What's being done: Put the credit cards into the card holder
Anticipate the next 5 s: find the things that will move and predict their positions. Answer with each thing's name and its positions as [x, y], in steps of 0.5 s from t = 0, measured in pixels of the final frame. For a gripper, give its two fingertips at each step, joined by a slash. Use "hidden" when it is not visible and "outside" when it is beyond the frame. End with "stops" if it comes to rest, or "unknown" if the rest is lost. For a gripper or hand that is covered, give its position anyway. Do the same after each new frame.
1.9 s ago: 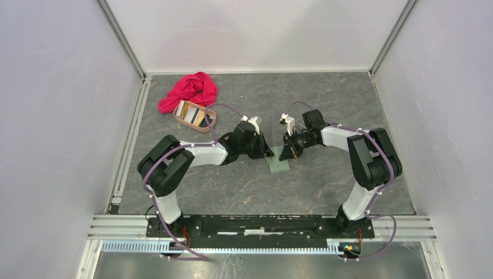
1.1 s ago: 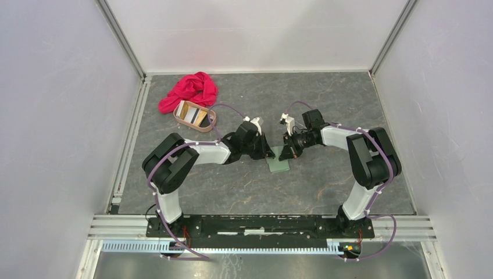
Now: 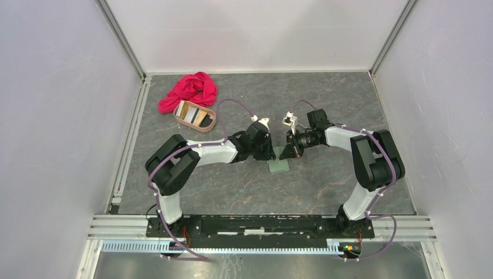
robot's left gripper: [274, 157]/[275, 157] [274, 157]/[274, 157] [274, 157]/[275, 157] [274, 148]/[275, 148] [270, 156]/[270, 156] [259, 156]/[262, 156] [256, 163]/[258, 162] [258, 150]/[266, 152] [265, 156]/[271, 158] [264, 156]/[270, 158] [266, 156]/[267, 157]
robot's right gripper: [279, 158]/[279, 158] [275, 161]/[275, 161] [277, 162]/[277, 162] [277, 162]/[277, 162] [277, 161]/[277, 161] [288, 152]/[291, 150] [282, 163]/[282, 163] stops

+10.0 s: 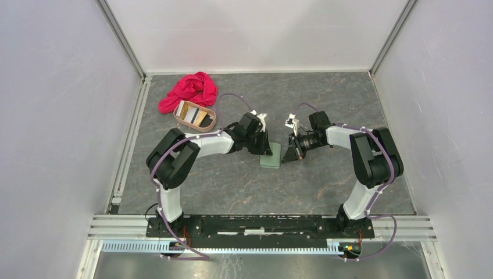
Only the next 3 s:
robot's left gripper: [269, 154]/[270, 154] [270, 155]/[270, 155] [268, 157]/[269, 156] [251, 119]/[257, 122] [208, 122]/[225, 129] [201, 124]/[217, 132] [201, 127]/[218, 134]
robot's right gripper: [282, 161]/[282, 161] [282, 161]/[282, 161] [282, 162]/[282, 162] [288, 150]/[288, 149] [309, 125]/[324, 104] [327, 108]/[352, 89] [327, 108]/[352, 90]

